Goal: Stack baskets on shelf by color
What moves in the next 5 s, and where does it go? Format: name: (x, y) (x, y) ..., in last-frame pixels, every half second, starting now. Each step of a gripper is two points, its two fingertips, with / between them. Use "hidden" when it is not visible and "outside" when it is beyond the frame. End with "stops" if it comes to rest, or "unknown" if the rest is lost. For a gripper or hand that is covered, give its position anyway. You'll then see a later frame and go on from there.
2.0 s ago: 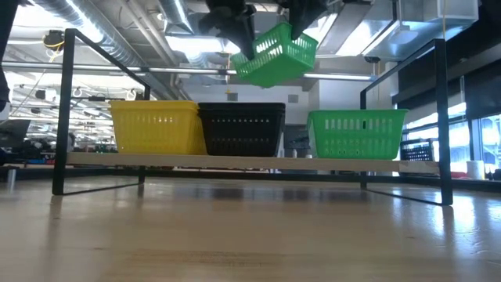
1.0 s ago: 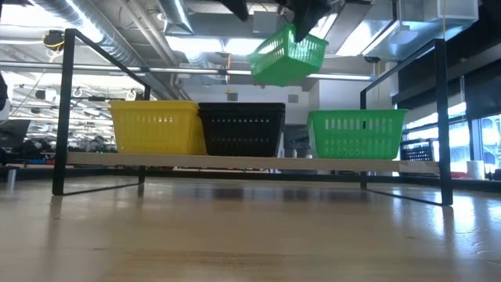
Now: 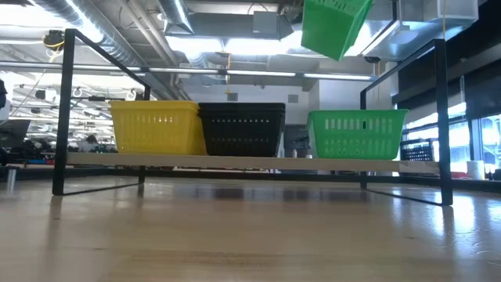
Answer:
green plastic basket: (335, 19) (340, 27) (348, 61) (352, 84) (343, 86) (341, 87) (337, 113) (335, 129) stops
green plastic basket: (356, 134) (356, 134) (356, 134) (356, 134) (331, 134) stops
robot's left gripper: outside outside outside outside outside outside outside outside (164, 2)/outside outside (25, 4)/outside
robot's right gripper: outside outside (334, 38)/(334, 38) (333, 70)/(333, 70) (320, 67)/(320, 67) (318, 68)/(319, 69) (318, 67)/(318, 71) (320, 48)/(319, 52) (333, 1)/(330, 7) outside outside

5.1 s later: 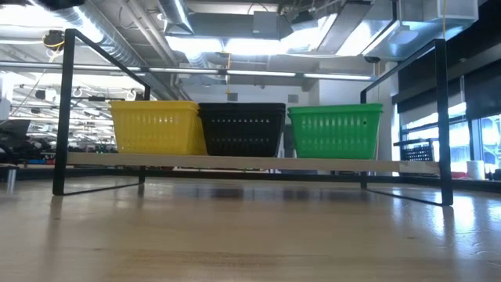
green plastic basket: hidden hidden hidden hidden hidden hidden (2, 124) hidden hidden (210, 3) (247, 15)
robot's left gripper: outside outside outside outside outside outside outside outside outside (184, 14)/(184, 14) (216, 23)/(216, 23)

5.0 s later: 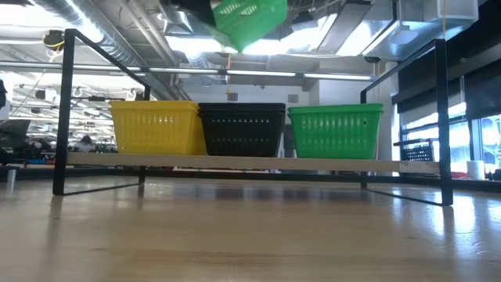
green plastic basket: (247, 15) (260, 19) (263, 21) (264, 18) (264, 16) (266, 16) (271, 17) (287, 18) (318, 3) (323, 22) (334, 74)
robot's left gripper: (216, 23)/(216, 23) (231, 27)/(231, 27) (232, 25)/(232, 25) (233, 23)/(233, 23) (235, 23)/(236, 23) (240, 14)/(243, 15) outside outside outside outside outside
robot's right gripper: outside outside (284, 0)/outside (282, 14)/(283, 13) (282, 14)/(282, 14) (283, 16)/(283, 16) (285, 19)/(285, 19) (292, 19)/(292, 19) (320, 10)/(320, 10) (333, 45)/(333, 45) (335, 99)/(335, 99)

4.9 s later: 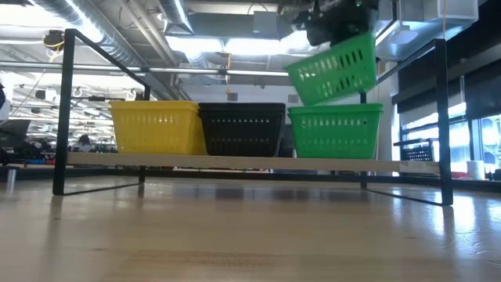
green plastic basket: (333, 70) (334, 88) (335, 105) (335, 122) stops
robot's right gripper: (338, 93)/(338, 93) (334, 102)/(334, 102) (331, 100)/(331, 101) (323, 88)/(323, 89) (320, 28)/(319, 30) outside outside outside outside outside outside

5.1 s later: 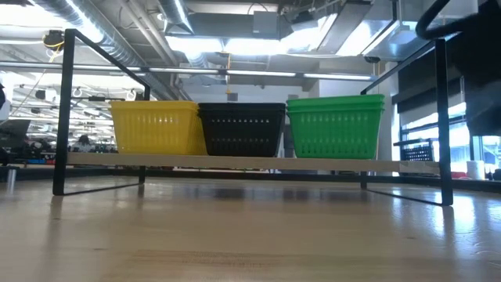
green plastic basket: (335, 129) (335, 129) (308, 128) (302, 128) stops
green plastic basket: (335, 135) (335, 135) (308, 134) (302, 134) stops
green plastic basket: (335, 123) (335, 123) (309, 122) (302, 122) stops
yellow plastic basket: hidden hidden (473, 55) (441, 1) (366, 4) (306, 20) (281, 30) (280, 29) (279, 30) (277, 31) (275, 33)
stack of yellow baskets: (158, 128) (158, 128) (140, 128) (135, 128) stops
stack of black baskets: (242, 129) (242, 129) (219, 129) (213, 129) stops
wooden shelf with black metal frame: (252, 141) (252, 141) (228, 141) (222, 141) stops
robot's left gripper: outside outside outside outside outside outside outside outside outside (252, 14)/(253, 15) (250, 14)/(250, 14)
robot's right gripper: outside outside (488, 119)/(488, 119) outside (359, 10)/(359, 10) (300, 34)/(300, 34) (283, 27)/(283, 27) (282, 27)/(282, 27) stops

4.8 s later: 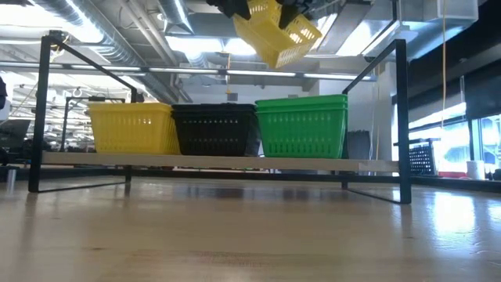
yellow plastic basket: (276, 32) (272, 35) (238, 27) (195, 28) (155, 52) (144, 78) (140, 95) (137, 101) (133, 103) (133, 103) (133, 111)
robot's left gripper: (250, 14)/(250, 14) (249, 15)/(249, 15) (230, 15)/(230, 15) (190, 16)/(190, 16) (167, 44)/(167, 44) (166, 77)/(166, 77) (169, 93)/(169, 93) (171, 99)/(169, 99) (171, 88)/(169, 87) (141, 65)/(140, 65) (133, 81)/(133, 81)
robot's right gripper: (280, 27)/(280, 27) (274, 28)/(279, 28) (270, 6)/(276, 7) outside outside stops

